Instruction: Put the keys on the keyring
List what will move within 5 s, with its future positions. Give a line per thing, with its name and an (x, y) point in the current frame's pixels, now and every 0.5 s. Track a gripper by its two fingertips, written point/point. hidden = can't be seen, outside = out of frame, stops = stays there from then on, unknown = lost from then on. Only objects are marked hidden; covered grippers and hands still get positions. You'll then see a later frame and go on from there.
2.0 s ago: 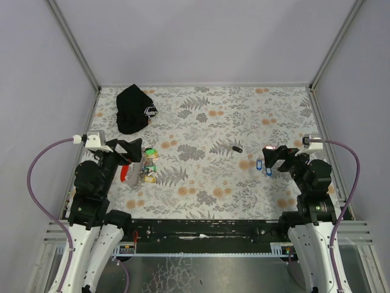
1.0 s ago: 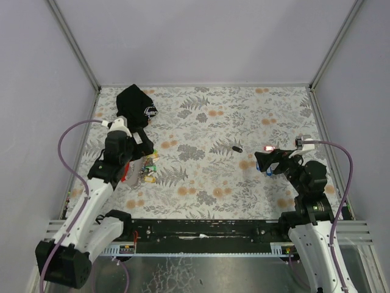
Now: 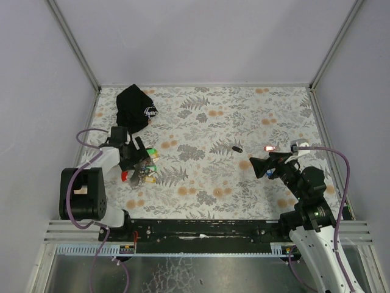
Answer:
grey keyring with red handle and coloured key tags: (139, 167) (173, 165) (189, 164) (189, 164) (187, 165) (185, 166) stops
robot's left gripper: (136, 166)/(150, 157) (167, 161)/(179, 154) (178, 155)/(192, 151) (168, 162)/(184, 161) (169, 162)/(178, 162) (159, 167)/(171, 165) (171, 164)/(182, 162) (175, 170)/(185, 167) (172, 171)/(182, 168) stops
robot's right gripper: (251, 158)/(268, 152) (250, 158)/(267, 153) (241, 165)/(257, 159) (234, 172)/(246, 165) (220, 182)/(231, 173) (205, 180)/(212, 169) (196, 178)/(200, 170) (196, 178)/(201, 171) (204, 172)/(210, 165) (192, 176)/(196, 167) (188, 179)/(189, 173)

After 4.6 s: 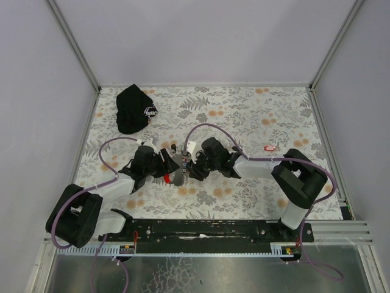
grey keyring with red handle and coloured key tags: (180, 168) (183, 168) (187, 167) stops
robot's left gripper: (170, 169)/(179, 166) (172, 170)/(179, 167) (182, 168)/(186, 167) (187, 168)/(190, 166) (185, 167)/(189, 166) (183, 168)/(188, 167) stops
robot's right gripper: (190, 176)/(193, 169) (187, 180)/(189, 174) (185, 181)/(187, 174) (196, 179)/(198, 175) (197, 176)/(197, 175) (197, 178)/(199, 175) (191, 178)/(194, 173) stops

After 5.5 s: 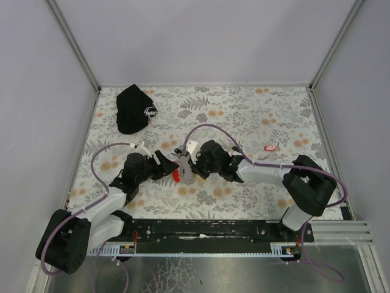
grey keyring with red handle and coloured key tags: (186, 166) (186, 165) (186, 165) (187, 156) (195, 141) (203, 141) (204, 143) stops
robot's left gripper: (171, 168)/(179, 165) (173, 177)/(179, 170) (178, 171)/(179, 170) (180, 156)/(180, 156) (190, 145)/(190, 145) (195, 145)/(195, 145) (196, 146)/(196, 146) stops
robot's right gripper: (193, 170)/(193, 170) (191, 169)/(191, 169) (191, 170)/(191, 170) (196, 170)/(198, 166) (203, 170)/(207, 163) (202, 167)/(205, 161) (199, 168)/(201, 164) (198, 166)/(199, 164) (198, 163)/(199, 161) stops

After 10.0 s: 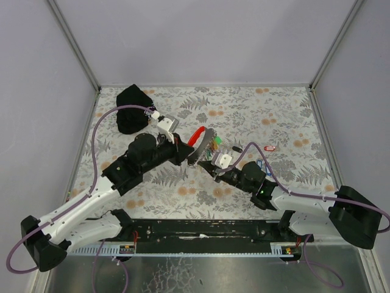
grey keyring with red handle and coloured key tags: (203, 145) (198, 150) (195, 165) (198, 179) (193, 176) (190, 171) (192, 172) (193, 174) stops
robot's left gripper: (194, 147)/(194, 147) (190, 152)/(191, 152) (180, 169)/(188, 169) (175, 166)/(183, 169) (178, 155)/(186, 158) (174, 151)/(182, 154) (185, 161)/(190, 165) (187, 171)/(191, 176) (197, 176)/(198, 180) (201, 180)/(201, 182) (203, 181)/(203, 182)
robot's right gripper: (198, 161)/(198, 161) (201, 164)/(201, 164) (204, 168)/(204, 168) (202, 172)/(202, 172) (194, 162)/(194, 162) (195, 167)/(195, 167) (196, 172)/(196, 172) (201, 182)/(201, 182) stops

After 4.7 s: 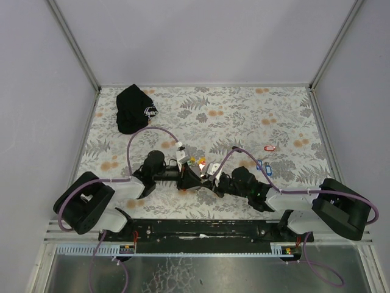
robot's left gripper: (202, 180)/(202, 182) (203, 181)/(203, 182) (204, 182)/(204, 183) (205, 183)/(205, 184) (205, 182)/(205, 185) (205, 184)/(205, 186) (205, 185)/(205, 185) (204, 176)/(204, 176) (202, 174)/(202, 174) stops
robot's right gripper: (203, 184)/(203, 184) (203, 183)/(203, 183) (204, 184)/(204, 184) (205, 185)/(205, 185) (206, 185)/(206, 185) (205, 186)/(205, 186) (205, 188)/(206, 185) (208, 174)/(219, 160) (224, 158)/(243, 149) (235, 152)/(254, 146) (247, 155)/(263, 154)

